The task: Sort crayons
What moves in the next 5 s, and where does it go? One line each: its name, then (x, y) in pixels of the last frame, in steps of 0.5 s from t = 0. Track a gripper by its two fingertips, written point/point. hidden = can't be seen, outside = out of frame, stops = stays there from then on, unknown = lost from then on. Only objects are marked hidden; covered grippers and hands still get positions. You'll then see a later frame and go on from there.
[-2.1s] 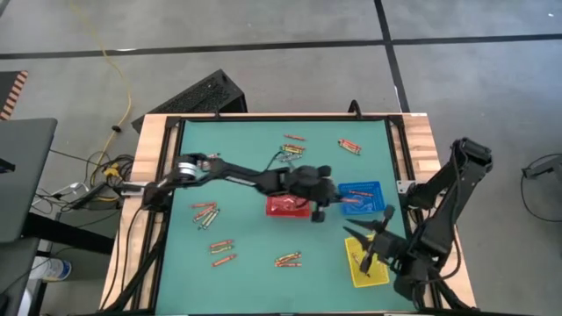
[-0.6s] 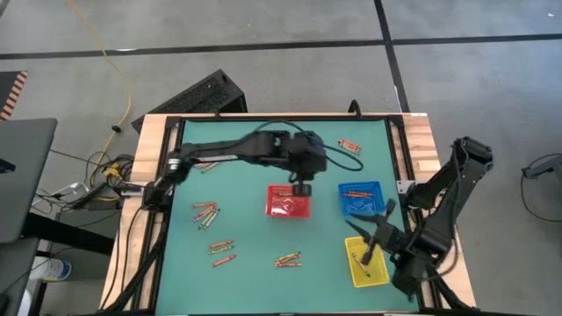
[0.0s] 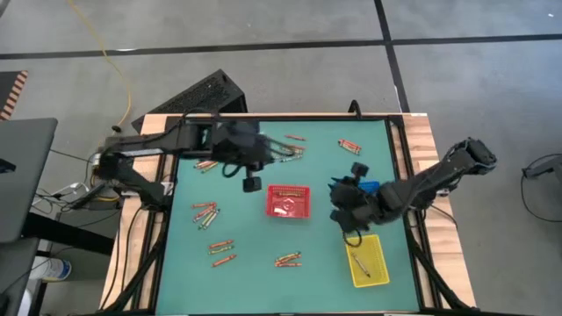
robot's left gripper: (274, 159)/(274, 160) (248, 175)/(248, 176) (239, 195)/(239, 196) (239, 195)/(239, 196) (239, 190)/(239, 191) stops
robot's right gripper: (330, 183)/(332, 177) (305, 191)/(306, 185) (302, 195)/(302, 190) (324, 168)/(326, 163) (347, 142)/(350, 138) (351, 143)/(353, 140) (350, 148)/(353, 144) stops

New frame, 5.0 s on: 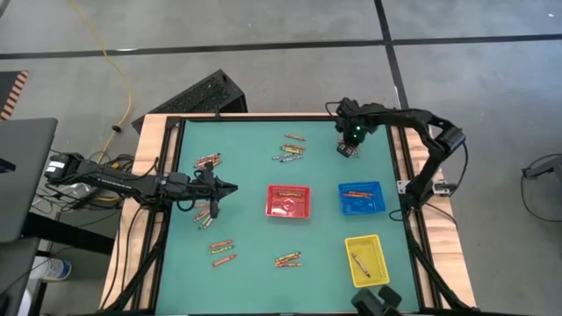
orange crayon: (350, 146) (349, 146) (347, 145) (344, 143) (340, 143) (317, 157) (314, 193) (340, 198) (355, 194) (355, 194) hidden
robot's left gripper: (238, 187)/(238, 188) (238, 188)/(238, 188) (238, 188)/(238, 188) (238, 188)/(238, 188) (238, 188)/(238, 189) (237, 183)/(237, 184) (235, 166)/(235, 166) (236, 165)/(236, 165) (236, 166)/(236, 167) (229, 157)/(232, 161) (217, 145)/(221, 149)
robot's right gripper: (349, 145)/(350, 144) (348, 142)/(348, 142) (343, 144)/(344, 142) (347, 144)/(348, 143) (343, 136)/(343, 136) (311, 159)/(311, 159) (308, 199)/(308, 199) (355, 194)/(355, 194) (359, 196)/(359, 194) (354, 193)/(354, 190) (336, 191)/(336, 188)

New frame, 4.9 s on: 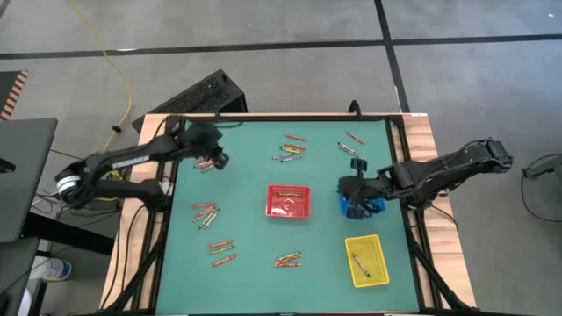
green crayon: (210, 168) (210, 168) (210, 168) (210, 168) (210, 168) (210, 168) hidden hidden (261, 189) (284, 201) (290, 199)
robot's left gripper: (219, 144)/(223, 148) (218, 146)/(221, 150) (222, 154)/(225, 158) (220, 161)/(222, 166) (212, 163)/(215, 168) (214, 164)/(217, 168) (216, 169)/(217, 170) (225, 174)/(225, 174) (269, 196)/(269, 196) (286, 199)/(286, 199) (290, 198)/(290, 198)

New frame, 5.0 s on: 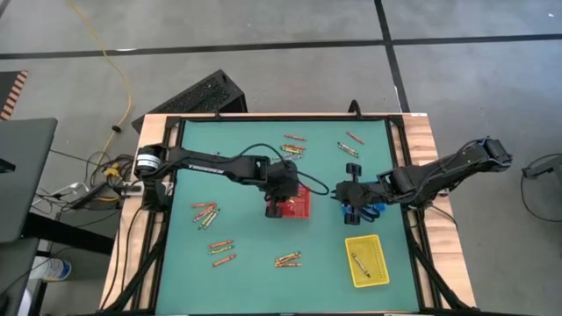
gray crayon: (291, 158) (291, 158) (291, 158) (291, 158) (291, 158) (291, 158) (291, 159) (293, 160) (299, 168) (314, 189) (332, 213)
robot's left gripper: (290, 198)/(290, 198) (276, 188)/(275, 194) (265, 171)/(265, 177) (249, 176)/(250, 181) (244, 179)/(244, 184) (243, 176)/(243, 180) (243, 176)/(243, 181) (243, 176)/(244, 180) (247, 174)/(247, 178) (251, 169)/(251, 173) (253, 163)/(254, 167)
robot's right gripper: (332, 197)/(332, 193) (330, 195)/(330, 191) (318, 174)/(318, 170) (297, 168)/(297, 165) (297, 161)/(296, 159) (293, 158)/(292, 155) (295, 160)/(295, 157) (301, 161)/(300, 158) (304, 169)/(304, 169) (320, 182)/(320, 182) (342, 207)/(342, 207)

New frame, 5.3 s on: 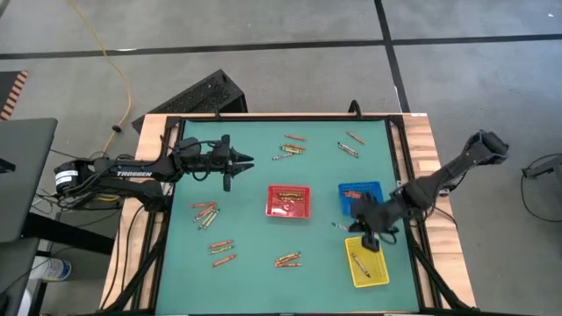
gray crayon: (342, 227) (348, 237) (353, 247) (358, 257) stops
robot's left gripper: (254, 159)/(254, 164) (254, 161)/(254, 166) (254, 161)/(254, 166) (253, 161)/(254, 165) (250, 161)/(251, 165) (232, 155)/(235, 158) (227, 151)/(230, 154) (241, 149)/(243, 152) (243, 175)/(244, 179) (219, 204)/(221, 207) (202, 197)/(204, 201)
robot's right gripper: (350, 230)/(350, 230) (371, 256)/(371, 256) (376, 256)/(376, 256) (372, 260)/(375, 255) (359, 253)/(360, 247) (345, 228)/(345, 222) (336, 212)/(336, 206) (328, 207)/(329, 201) (319, 204)/(320, 198) (321, 210)/(321, 204) (319, 202)/(319, 195)

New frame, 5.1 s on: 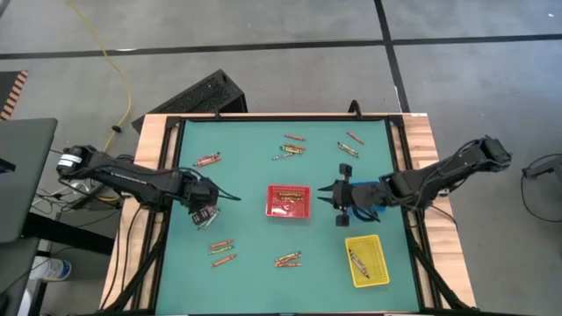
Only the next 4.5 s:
orange crayon: hidden hidden hidden hidden (267, 192) (308, 191) (348, 191) (357, 192) stops
robot's left gripper: (200, 199)/(202, 203) (200, 202)/(201, 206) (199, 206)/(201, 210) (222, 194)/(223, 195) (269, 193)/(269, 194) (322, 195)/(322, 196) (357, 190)/(357, 191) (358, 191)/(358, 192) (354, 191)/(354, 196) (325, 164)/(324, 171)
robot's right gripper: (318, 198)/(319, 192) (317, 192)/(317, 186) (317, 196)/(318, 189) (319, 205)/(319, 199) (322, 211)/(322, 205) (335, 211)/(335, 204) (354, 206)/(355, 200) (363, 200)/(364, 193) (362, 199)/(364, 193) (357, 197)/(359, 192)

